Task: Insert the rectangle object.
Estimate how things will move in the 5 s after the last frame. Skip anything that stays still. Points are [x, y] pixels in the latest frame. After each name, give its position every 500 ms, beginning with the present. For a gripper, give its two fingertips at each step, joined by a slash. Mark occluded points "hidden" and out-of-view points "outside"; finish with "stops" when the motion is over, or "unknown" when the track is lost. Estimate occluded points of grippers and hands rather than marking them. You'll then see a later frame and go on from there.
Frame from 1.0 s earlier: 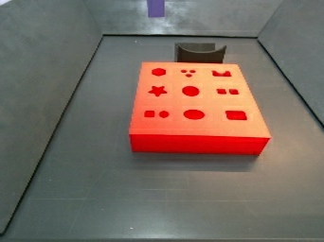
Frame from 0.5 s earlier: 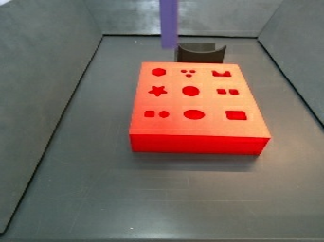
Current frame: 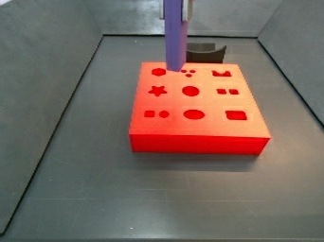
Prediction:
purple rectangular block: [176, 31] [192, 30] [207, 39] [224, 50] [233, 58] [240, 65] [247, 72] [242, 77] [244, 79] [249, 82] [250, 85]
gripper: [189, 18]/[162, 16] [203, 16]/[179, 13] [217, 29]/[197, 23] [233, 45]/[216, 37] [245, 57]/[232, 47] [252, 63]/[239, 52] [251, 73]/[244, 62] [242, 79]/[238, 67] [238, 81]/[234, 67] [247, 84]/[242, 71] [254, 84]/[249, 72]

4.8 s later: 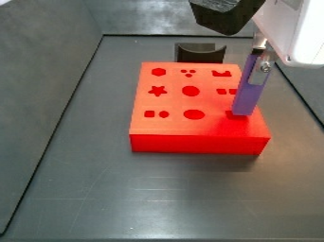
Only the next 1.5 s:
purple rectangular block: [252, 83] [248, 87] [249, 88] [245, 90]
gripper: [255, 83]/[250, 71] [252, 88]/[246, 75] [253, 88]/[246, 75] [249, 90]/[242, 78]

